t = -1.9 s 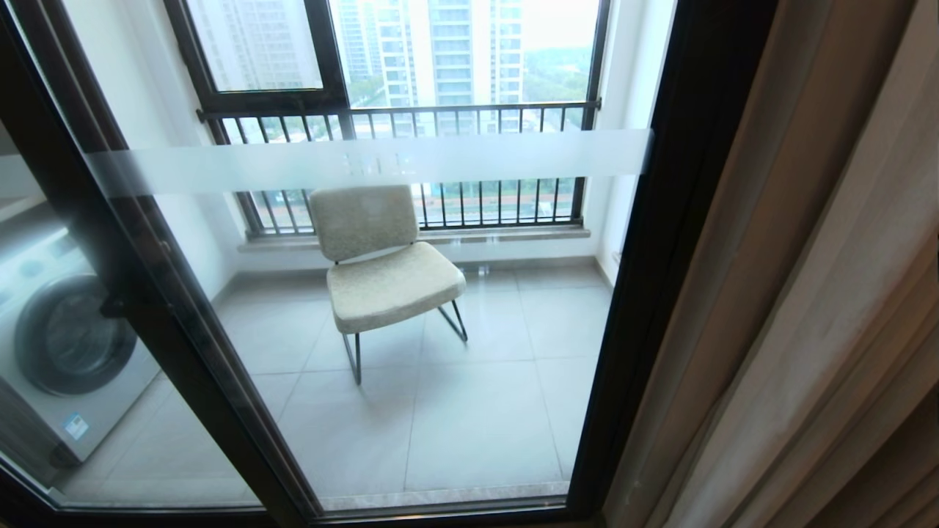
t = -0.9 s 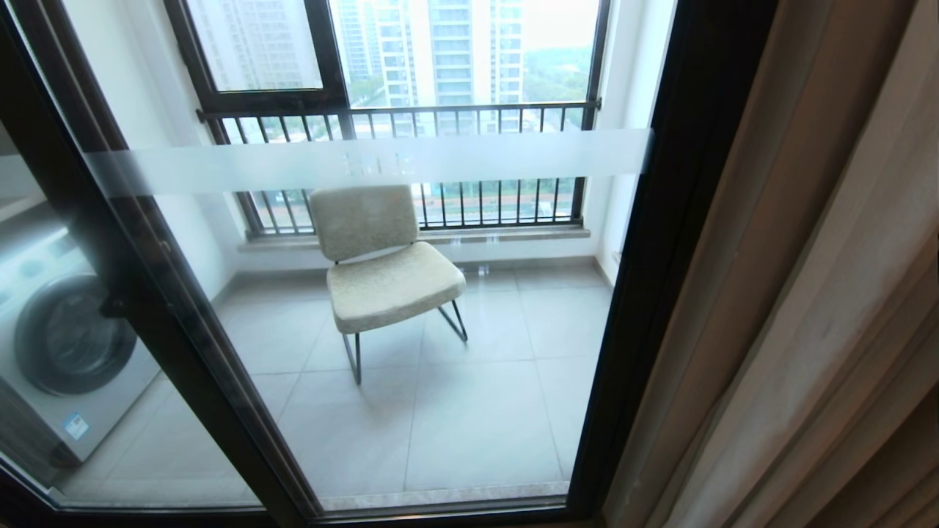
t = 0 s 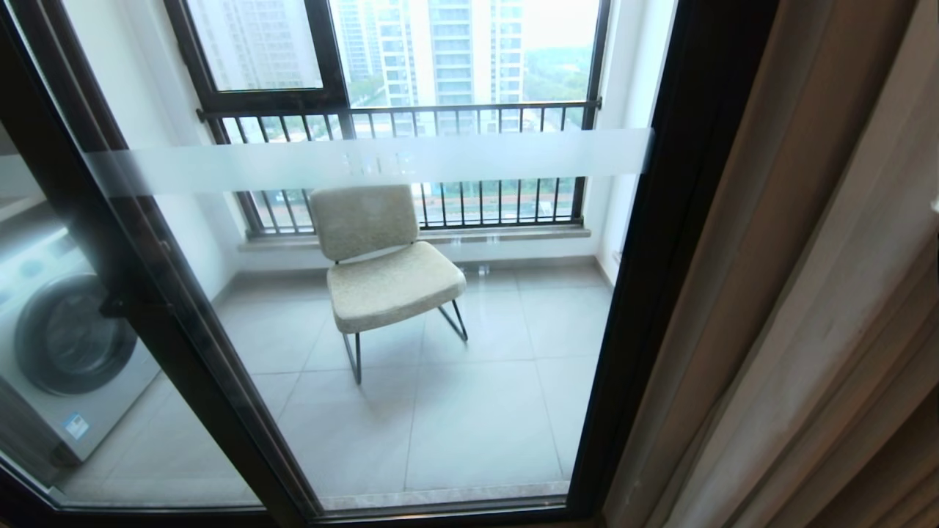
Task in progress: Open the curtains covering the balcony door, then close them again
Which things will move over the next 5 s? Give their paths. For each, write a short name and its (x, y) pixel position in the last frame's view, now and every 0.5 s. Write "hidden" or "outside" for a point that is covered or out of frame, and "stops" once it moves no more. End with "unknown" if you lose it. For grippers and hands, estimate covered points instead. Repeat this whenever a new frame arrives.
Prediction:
sheer white curtain: (829, 315) (829, 315) (829, 311) (825, 300) (814, 286) (796, 275) (790, 273) (790, 274) (792, 275) (795, 274) (800, 271)
robot's right gripper: outside outside (922, 166) (916, 162) (905, 153) (884, 134) (886, 137) (877, 151) (873, 160) stops

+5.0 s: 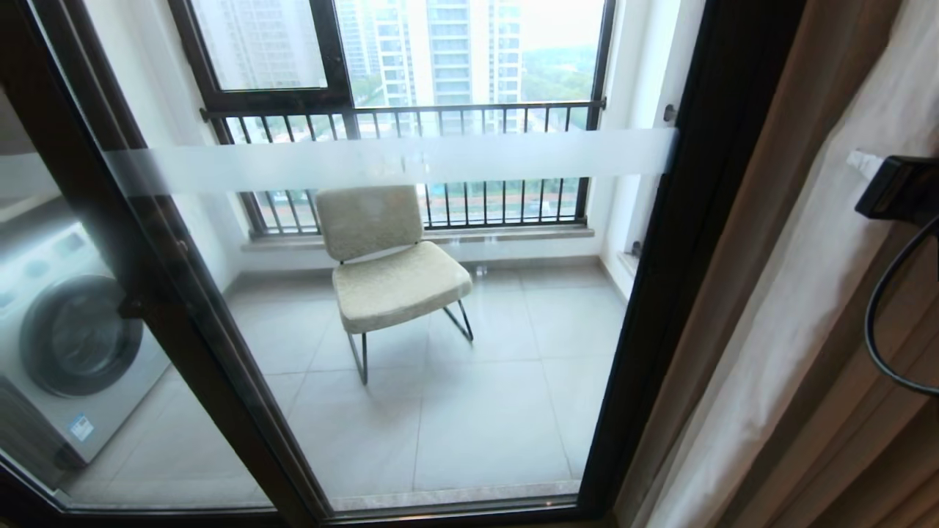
sheer white curtain: (800, 271) (804, 267) (815, 274) (817, 291) (813, 311) (810, 320) stops
robot's right gripper: (874, 162) (873, 159) (862, 156) (854, 151) (846, 143) (825, 131) (808, 134) stops

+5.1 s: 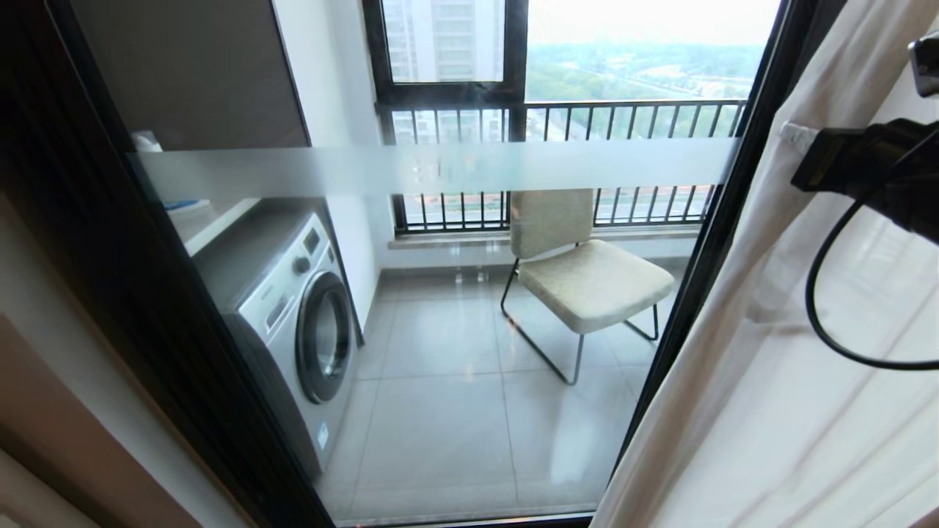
sheer white curtain: (811, 321) (805, 322) (803, 311) (784, 292) (756, 282) (738, 280) (747, 286) (774, 295) (800, 301) (818, 314) (832, 336)
robot's right gripper: (804, 137) (805, 136) (804, 125) (743, 114) (636, 130) (600, 142) (642, 105) (743, 60) (777, 65) (785, 71) (836, 91)

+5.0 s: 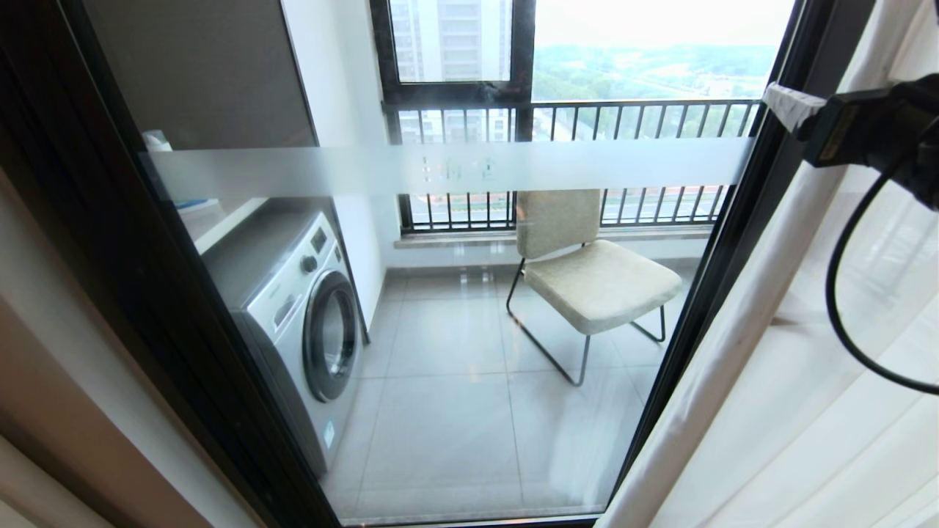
sheer white curtain: (832, 336) (844, 355) (847, 352) (852, 346) (851, 345) (849, 346) (842, 337) (843, 339) (847, 344) stops
robot's right gripper: (836, 91) (937, 125) outside outside outside outside outside outside stops

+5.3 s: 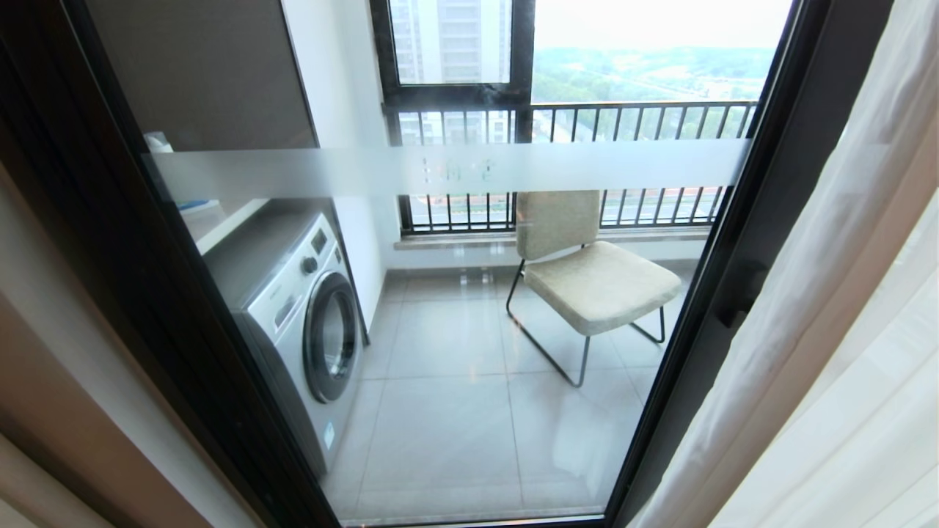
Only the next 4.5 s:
sheer white curtain: (847, 345) (847, 345) (848, 345) (855, 354) (866, 406) (866, 449) stops

